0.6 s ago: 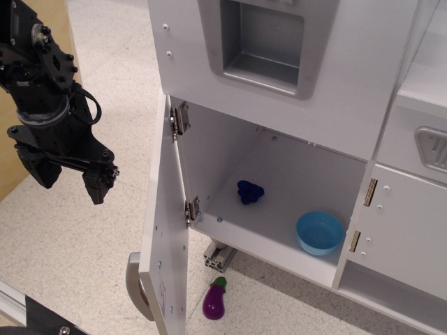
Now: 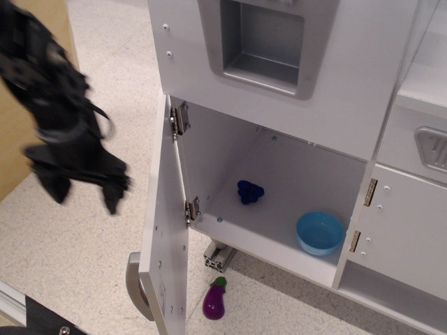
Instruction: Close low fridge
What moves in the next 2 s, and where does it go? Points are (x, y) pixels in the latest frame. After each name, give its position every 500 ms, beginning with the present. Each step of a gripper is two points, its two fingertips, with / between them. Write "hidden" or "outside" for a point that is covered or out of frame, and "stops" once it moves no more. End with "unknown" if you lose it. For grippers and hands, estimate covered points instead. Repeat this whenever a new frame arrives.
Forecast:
white fridge door with gray handle: (165, 241) (218, 231) (247, 216) (260, 203) (263, 198)
black robot gripper: (60, 203)/(113, 214) (116, 218)/(167, 226) (168, 216)/(220, 221) (218, 199)/(268, 201) (222, 193)/(270, 196)

